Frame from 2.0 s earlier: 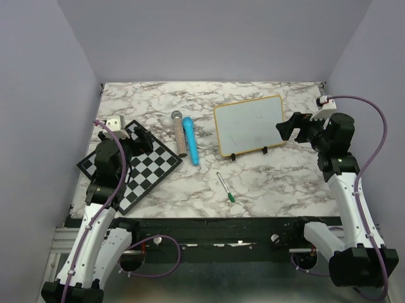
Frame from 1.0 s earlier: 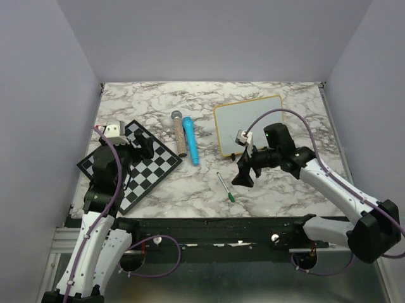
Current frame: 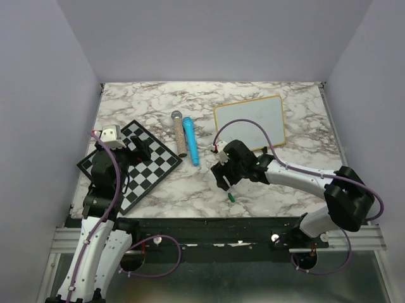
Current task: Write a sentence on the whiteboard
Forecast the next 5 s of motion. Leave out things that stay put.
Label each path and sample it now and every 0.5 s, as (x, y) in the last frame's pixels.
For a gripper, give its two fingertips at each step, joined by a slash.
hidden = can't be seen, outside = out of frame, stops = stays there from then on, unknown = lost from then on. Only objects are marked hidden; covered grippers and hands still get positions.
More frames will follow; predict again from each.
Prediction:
white marker pen: (225, 185) (225, 185) (225, 185) (225, 185) (228, 184) (232, 182) (237, 179) (233, 175) (234, 172) stops
green marker cap: (231, 198) (231, 198) (231, 198) (232, 197) (238, 193) (243, 190) (247, 188) (245, 185) (243, 183) (241, 184) (238, 183)
robot's left gripper: (125, 143)/(147, 140) (125, 143)/(147, 140) (125, 143)/(146, 140) (124, 143)/(146, 140) (128, 143)/(149, 141) (132, 143)/(152, 142) (146, 144)/(164, 144) (189, 168)/(200, 171) (220, 182)/(230, 184) (237, 178)/(245, 179) (242, 180)/(244, 180)
robot's right gripper: (217, 185)/(229, 174) (218, 183)/(225, 178) (220, 181)/(223, 178) (222, 183)/(225, 180) (225, 181)/(226, 180) (229, 179)/(229, 178) (232, 176)/(233, 175) (230, 172)/(231, 171) (230, 167)/(230, 166) stops

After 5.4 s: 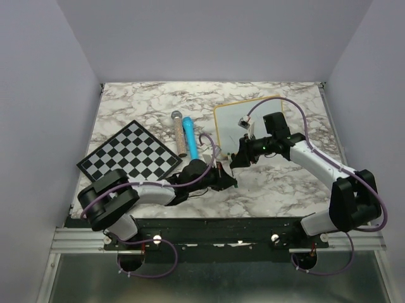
white marker pen: (232, 169) (232, 170) (233, 172) (236, 169) (238, 165) (239, 164) (241, 159) (237, 166) (233, 170) (236, 165) (238, 163)
green marker cap: (235, 183) (230, 185) (228, 187) (229, 184) (230, 180) (230, 178) (229, 171) (223, 175) (219, 179) (223, 177) (227, 176)
robot's left gripper: (236, 181)/(236, 181) (232, 184)/(232, 184) (229, 185)/(230, 186) (219, 183)/(227, 190) (234, 177)/(237, 179) (233, 180)/(235, 182) (232, 177)/(233, 177) (223, 176)/(224, 177) (221, 183)/(222, 184) (226, 180)/(226, 181) (232, 178)/(233, 179)
robot's right gripper: (230, 166)/(233, 162) (231, 173)/(232, 164) (232, 171)/(232, 171) (235, 167)/(235, 167) (236, 163)/(236, 163) (238, 161)/(238, 161) (240, 162)/(239, 157) (245, 173)/(240, 164) (246, 178)/(242, 165) (234, 174)/(232, 163) (232, 169)/(230, 163)

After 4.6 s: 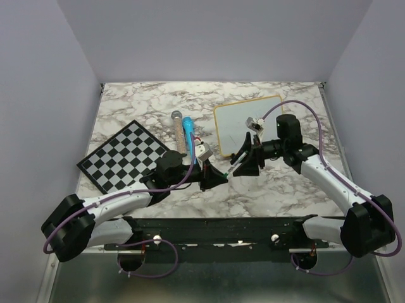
white marker pen: (237, 163) (239, 163) (239, 164) (238, 165) (237, 165) (237, 165) (237, 165) (237, 165) (237, 165) (242, 157) (247, 151)
green marker cap: (224, 177) (228, 176) (228, 177) (226, 179) (225, 178) (225, 178) (225, 178) (225, 179) (220, 182) (212, 184) hidden
robot's left gripper: (228, 179)/(228, 180) (232, 178)/(233, 179) (231, 179)/(232, 180) (229, 181)/(230, 182) (229, 180)/(229, 181) (229, 179)/(229, 180) (228, 179)/(229, 180) (228, 180)/(228, 181) (228, 180)/(228, 182) (216, 192)/(216, 193) (212, 184)/(213, 184)
robot's right gripper: (233, 173)/(231, 162) (231, 168)/(230, 163) (232, 169)/(231, 164) (232, 170)/(231, 166) (231, 170)/(231, 167) (232, 171)/(231, 166) (232, 169)/(232, 165) (232, 169)/(232, 166) (233, 167)/(232, 166) (241, 156)/(241, 155) (246, 148)/(247, 147)

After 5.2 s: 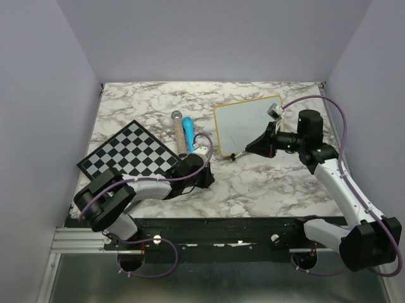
white marker pen: (248, 150) (249, 150) (253, 149) (259, 147) (261, 147) (261, 147) (261, 147) (263, 147) (265, 148) (266, 149) (268, 150)
yellow-framed whiteboard: (249, 126) (249, 126) (249, 126) (249, 126) (249, 126) (249, 126) (250, 126) (251, 126) (253, 127) (252, 147) (251, 155)
robot's left gripper: (213, 179)/(214, 180) (206, 179)/(211, 180) (191, 160)/(207, 163) (201, 127)/(212, 130) (212, 123)/(219, 126) (220, 123)/(223, 123) (225, 122)/(225, 122) (226, 118)/(226, 118) (228, 113)/(228, 113) (229, 149)/(229, 149) (227, 157)/(227, 157)
robot's right gripper: (247, 148)/(247, 147) (247, 147)/(248, 146) (250, 147)/(251, 146) (258, 144)/(258, 143) (259, 144)/(260, 143) (258, 145)/(259, 143) (259, 144)/(260, 143) (260, 144)/(261, 143) (264, 144)/(265, 143) (266, 148)/(267, 146) (267, 148)/(268, 146)

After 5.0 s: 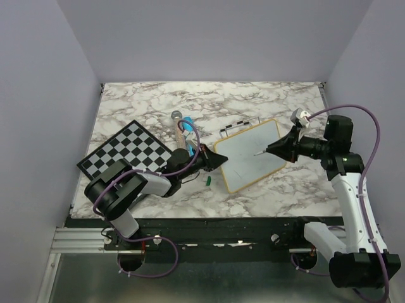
white marker pen: (268, 150) (263, 153) (261, 155) (260, 155) (259, 156) (260, 156) (260, 156) (259, 156) (258, 156) (257, 155) (254, 153)
robot's left gripper: (227, 157)/(227, 157) (232, 161)/(232, 161) (232, 164)/(232, 164) stops
robot's right gripper: (268, 148)/(268, 146) (258, 152)/(259, 150) (254, 153)/(255, 152) (253, 154)/(254, 153) (253, 155)/(254, 153) (254, 155)/(254, 153) (254, 154)/(254, 152) (253, 155)/(253, 153) (252, 155)/(253, 153) (251, 154)/(252, 153) (248, 151)/(248, 150)

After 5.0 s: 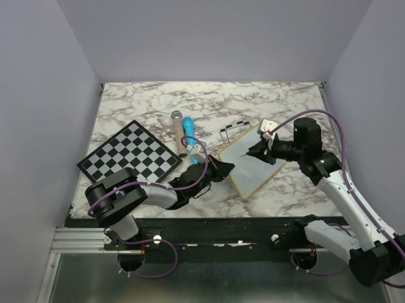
white marker pen: (254, 153) (248, 151) (247, 152) (248, 155) (250, 159) (250, 160) (249, 155) (249, 154) (249, 153) (249, 153) (252, 158)
robot's right gripper: (248, 151)/(248, 150) (241, 149)/(242, 147) (238, 151)/(239, 149) (239, 152)/(240, 150) (242, 160)/(243, 158) (242, 159)/(243, 157) (242, 154)/(243, 152) (242, 151)/(243, 149) (240, 149)/(241, 147) (242, 153)/(242, 151) (244, 158)/(245, 156)

